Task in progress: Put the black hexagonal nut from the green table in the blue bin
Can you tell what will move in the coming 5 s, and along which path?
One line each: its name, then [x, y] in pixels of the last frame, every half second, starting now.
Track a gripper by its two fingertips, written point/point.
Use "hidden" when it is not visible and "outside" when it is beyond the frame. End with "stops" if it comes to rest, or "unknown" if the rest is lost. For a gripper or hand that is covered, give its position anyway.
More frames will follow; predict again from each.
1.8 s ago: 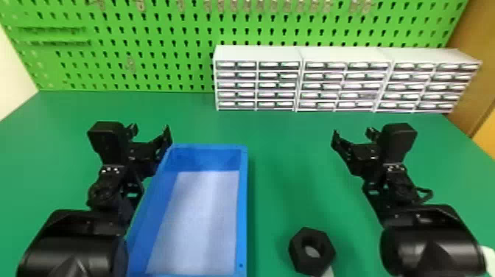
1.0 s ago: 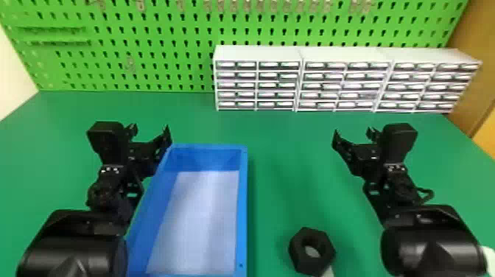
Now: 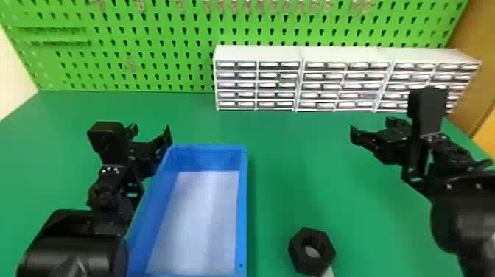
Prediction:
black hexagonal nut: [312, 251] [312, 251] [312, 251] [312, 251] [312, 251] [312, 251] [312, 251] [312, 251] [313, 248] [320, 233] [316, 205]
robot's right gripper: [352, 128]/[383, 121] [337, 156]/[366, 141] [320, 189]/[343, 169] [315, 217]/[335, 193] [311, 232]/[330, 207] [307, 243]/[324, 217] [308, 246]/[325, 220] [309, 244]/[321, 225] [313, 240]/[317, 232] [319, 231]/[323, 224] [328, 192]/[332, 186]

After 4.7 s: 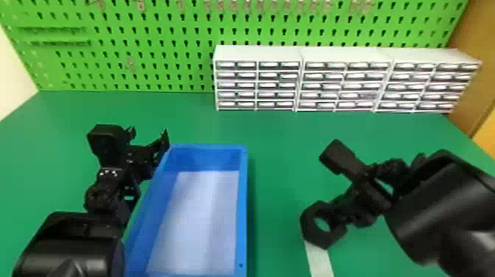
black hexagonal nut: [323, 225] [311, 191] [299, 157] [268, 145] [227, 157] [205, 178] [195, 194] [196, 208] [190, 183] [188, 173] [188, 173]
robot's right gripper: [324, 217]/[329, 211] [324, 177]/[329, 171] [301, 149]/[305, 143] [270, 137]/[275, 130] [229, 148]/[233, 141] [206, 169]/[210, 162] [195, 186]/[199, 179] [193, 192]/[199, 181] [195, 201]/[211, 168] [198, 194]/[216, 162] [217, 159]/[240, 133]

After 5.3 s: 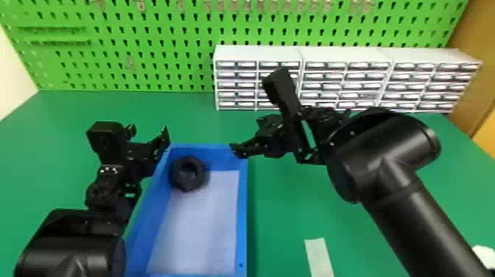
robot's right gripper: [232, 145]/[257, 123] [259, 128]/[286, 111] [280, 117]/[310, 104] [298, 116]/[332, 108] [312, 120]/[349, 117] [321, 122]/[359, 121] stops

